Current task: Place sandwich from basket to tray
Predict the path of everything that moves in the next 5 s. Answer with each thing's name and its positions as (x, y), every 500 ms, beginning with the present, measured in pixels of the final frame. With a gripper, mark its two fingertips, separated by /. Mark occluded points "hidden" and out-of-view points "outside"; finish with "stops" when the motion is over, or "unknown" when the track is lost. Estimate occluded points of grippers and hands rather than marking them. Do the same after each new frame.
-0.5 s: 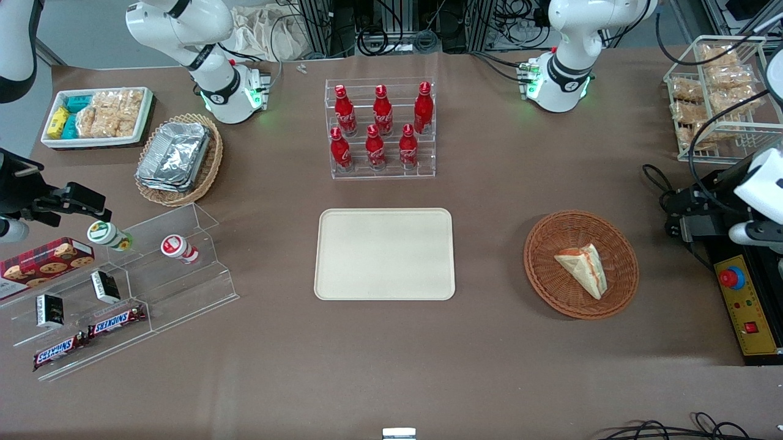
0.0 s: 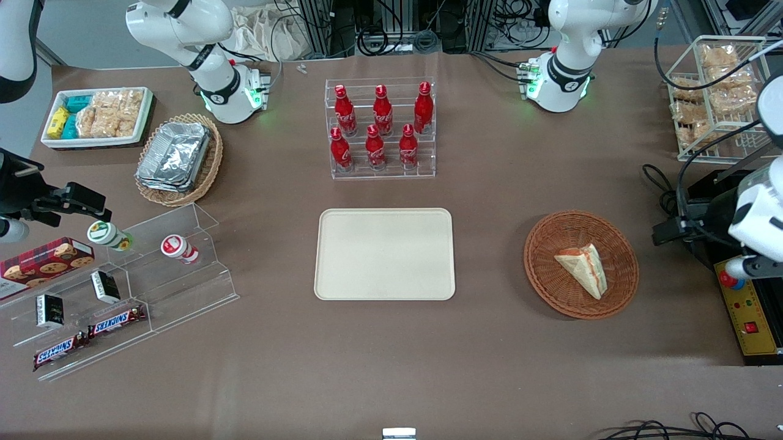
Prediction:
wrapped triangular sandwich: (585, 268) (585, 268) (585, 268) (585, 268) (585, 268) (585, 272) (581, 269) (542, 270) (502, 271) hidden hidden
gripper: (657, 248)/(704, 243) (603, 260)/(636, 240) (586, 268)/(613, 248) (582, 265)/(608, 245) (579, 272)/(602, 252) (581, 277)/(590, 267) (619, 262)/(625, 256) (640, 239)/(648, 234) (520, 253)/(527, 252) (443, 258)/(450, 258) (435, 256)/(440, 256)

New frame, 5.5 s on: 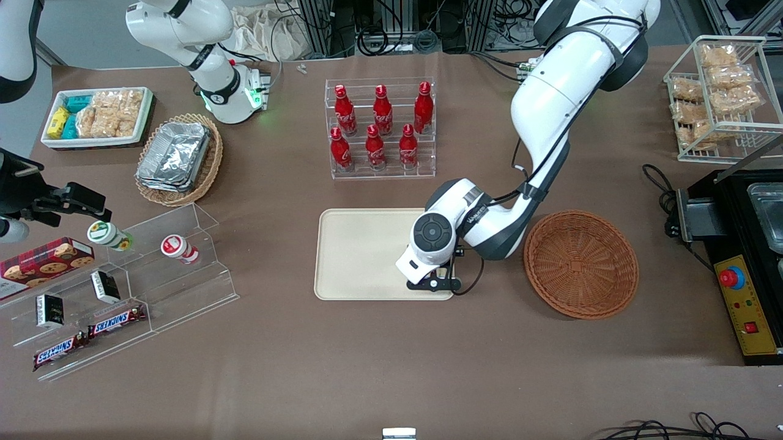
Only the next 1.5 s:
gripper: (428, 259)/(445, 259) (426, 272)/(461, 269) (492, 275)/(533, 264) (556, 259)/(601, 249)

